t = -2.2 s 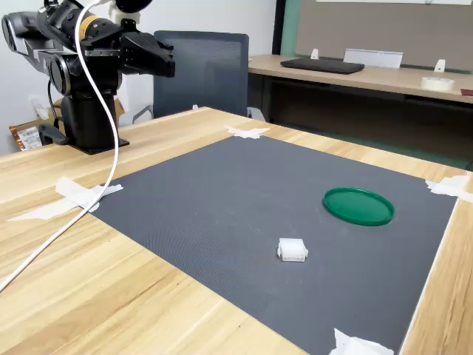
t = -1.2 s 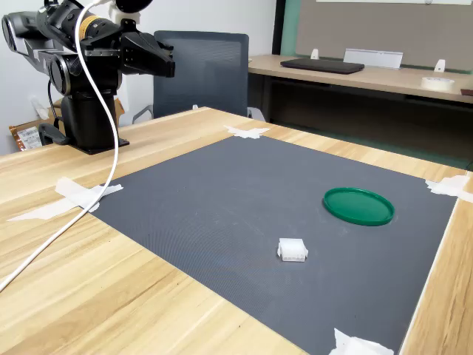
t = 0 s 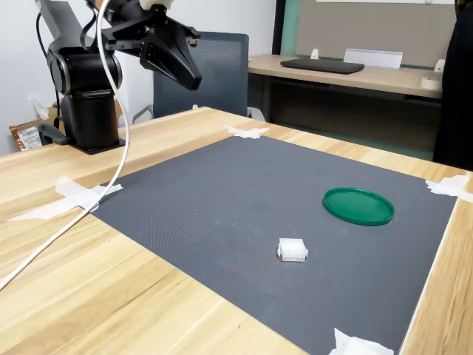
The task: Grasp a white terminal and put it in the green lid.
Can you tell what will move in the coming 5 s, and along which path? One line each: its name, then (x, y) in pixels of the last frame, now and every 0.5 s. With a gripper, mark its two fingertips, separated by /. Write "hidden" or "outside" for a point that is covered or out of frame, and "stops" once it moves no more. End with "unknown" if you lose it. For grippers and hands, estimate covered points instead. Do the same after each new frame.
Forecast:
gripper: (198, 85)/(198, 85) (227, 96)/(227, 96) (258, 101)/(258, 101) (237, 134)/(237, 134) (243, 145)/(231, 154) (256, 149)/(245, 161) (281, 169)/(280, 189) (274, 208)/(280, 235) (275, 222)/(285, 251) (289, 222)/(301, 251) (286, 232)/(294, 262)

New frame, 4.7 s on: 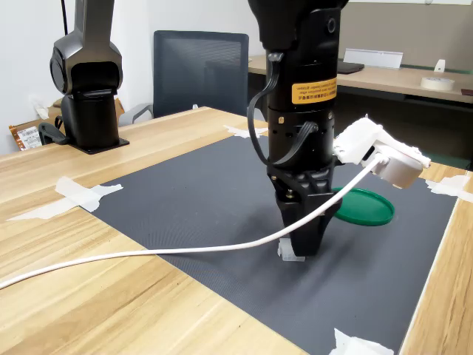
white terminal connector: (293, 250) hidden hidden (293, 250) (317, 194) (341, 155) (350, 173) (352, 195) (351, 200) stops
gripper: (296, 224)/(305, 253) (281, 234)/(289, 265) (281, 237)/(289, 268) (282, 243)/(285, 260) (305, 194)/(312, 206) (328, 152)/(340, 159) (348, 174)/(361, 182) (341, 196)/(353, 205) (357, 179)/(381, 194) (382, 57)/(389, 54) outside

